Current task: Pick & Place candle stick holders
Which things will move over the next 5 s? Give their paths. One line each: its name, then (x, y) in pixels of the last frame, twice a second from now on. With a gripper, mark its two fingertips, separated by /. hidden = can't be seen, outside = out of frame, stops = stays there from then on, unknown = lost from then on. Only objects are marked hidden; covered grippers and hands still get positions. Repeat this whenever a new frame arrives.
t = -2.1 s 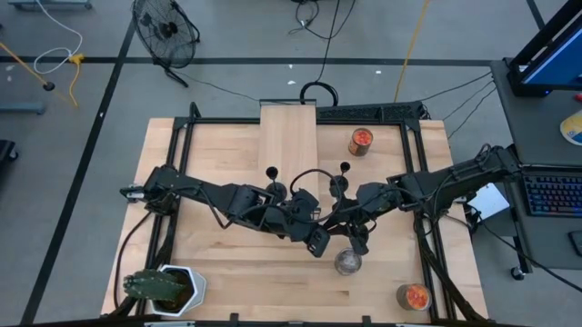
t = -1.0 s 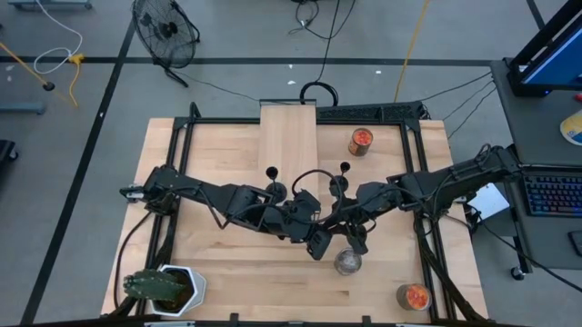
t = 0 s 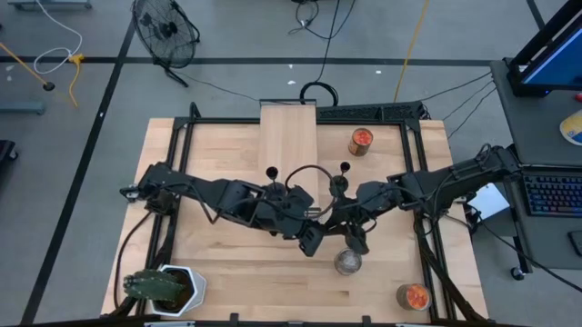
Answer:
black candlestick holder: (340, 233) (341, 234) (342, 214) (326, 191) (308, 178) (306, 175) (306, 178) (302, 178) (299, 179) (299, 181) (300, 184)
robot's left gripper: (317, 223)/(324, 231) (311, 214)/(318, 221) (290, 205)/(296, 215) (255, 187)/(263, 197) (234, 176)/(242, 186) (227, 178)/(234, 186) (226, 173)/(232, 181) (231, 170)/(235, 178) (233, 167)/(237, 175) stops
robot's right gripper: (321, 234)/(320, 232) (324, 232)/(324, 230) (328, 209)/(327, 207) (314, 181)/(314, 179) (297, 165)/(297, 163) (295, 161)/(295, 159) (298, 161)/(298, 159) (292, 163)/(293, 162) (290, 165)/(291, 163) (294, 166)/(295, 164) (293, 173)/(294, 170)

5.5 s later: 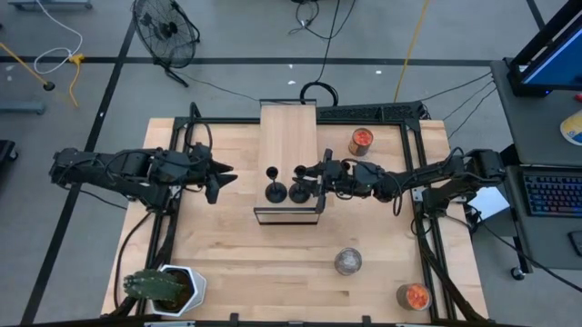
robot's left gripper: (234, 168)/(238, 175) (234, 168)/(238, 175) (234, 168)/(238, 175) (240, 174)/(243, 182) (246, 177)/(248, 185) (242, 183)/(243, 191) (231, 182)/(232, 190) stops
robot's right gripper: (293, 176)/(294, 170) (295, 178)/(297, 168) (296, 180)/(299, 166) (297, 178)/(300, 162) (316, 167)/(319, 150) (341, 164)/(347, 150) (341, 166)/(349, 154) (345, 163)/(356, 155) (346, 160)/(357, 153) (343, 165)/(354, 158) (343, 166)/(352, 160)

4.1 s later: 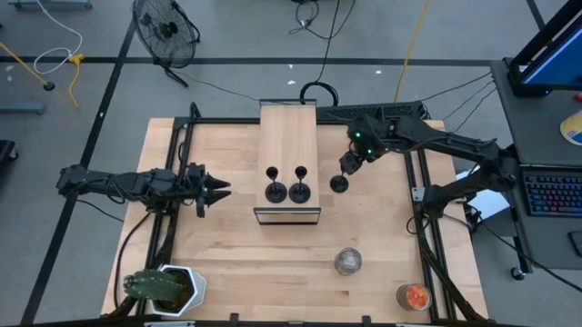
black candlestick holder: (341, 179) (341, 179) (341, 179) (341, 178) (351, 171) (358, 157) (333, 153) (307, 149) (303, 155) (298, 162) (296, 165)
robot's right gripper: (345, 162)/(356, 155) (343, 165)/(354, 158) (344, 166)/(351, 161) (349, 164)/(350, 164) (359, 159)/(359, 159) (370, 149)/(371, 149) (354, 131)/(355, 131) (326, 136)/(326, 136) (317, 141)/(317, 141) (315, 149)/(315, 149) (312, 150)/(312, 149)

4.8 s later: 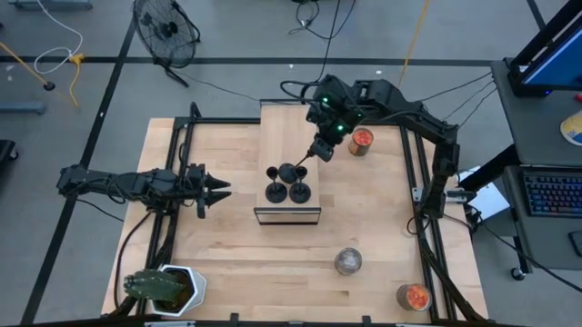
robot's right gripper: (312, 150)/(312, 150) (312, 150)/(312, 149) (311, 149)/(312, 149) (307, 153)/(308, 152) (304, 150)/(304, 149) (304, 150)/(304, 149) (305, 148)/(306, 147) (306, 148)/(306, 147) (301, 147)/(302, 146) (299, 143)/(299, 142) (343, 126)/(344, 125)

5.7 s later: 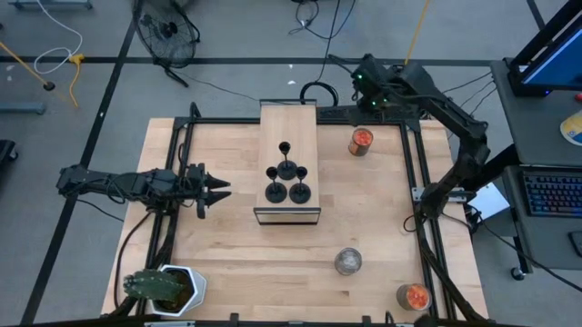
orange candle jar: (360, 142) (360, 142) (360, 142) (360, 142) (360, 142) (360, 142) (358, 141) (356, 139) (355, 133) (355, 126) (347, 109)
robot's right gripper: (363, 108)/(365, 107) (367, 123)/(377, 120) (365, 122)/(377, 120) (366, 132)/(378, 131) (365, 128)/(375, 129) (365, 138)/(375, 139) (365, 134)/(371, 135) (366, 132)/(367, 133) (366, 126)/(366, 126) (367, 121)/(367, 121) (363, 103)/(363, 103)

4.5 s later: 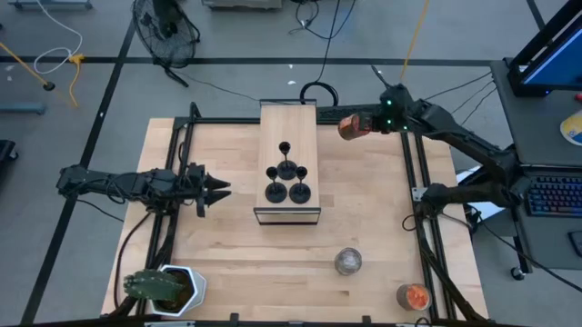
orange candle jar: (355, 125) (347, 108) (326, 107) (318, 109) (313, 111) (313, 111) (313, 111) (313, 111) (313, 111) (309, 112) (303, 111)
robot's left gripper: (231, 185)/(232, 193) (231, 185)/(232, 191) (226, 165)/(228, 173) (212, 145)/(214, 153) (212, 144)/(213, 152) (215, 141)/(220, 152) (216, 118)/(234, 134) (227, 84)/(243, 104) (267, 82)/(274, 104) (290, 89)/(292, 111) (297, 91)/(298, 113)
robot's right gripper: (367, 121)/(367, 121) (362, 102)/(362, 102) (341, 98)/(341, 98) (323, 100)/(323, 100) (326, 102)/(326, 102) (326, 103)/(326, 103) (326, 103)/(326, 103) (326, 102)/(326, 102) (326, 102)/(326, 102) (324, 103)/(324, 103) (315, 98)/(315, 98)

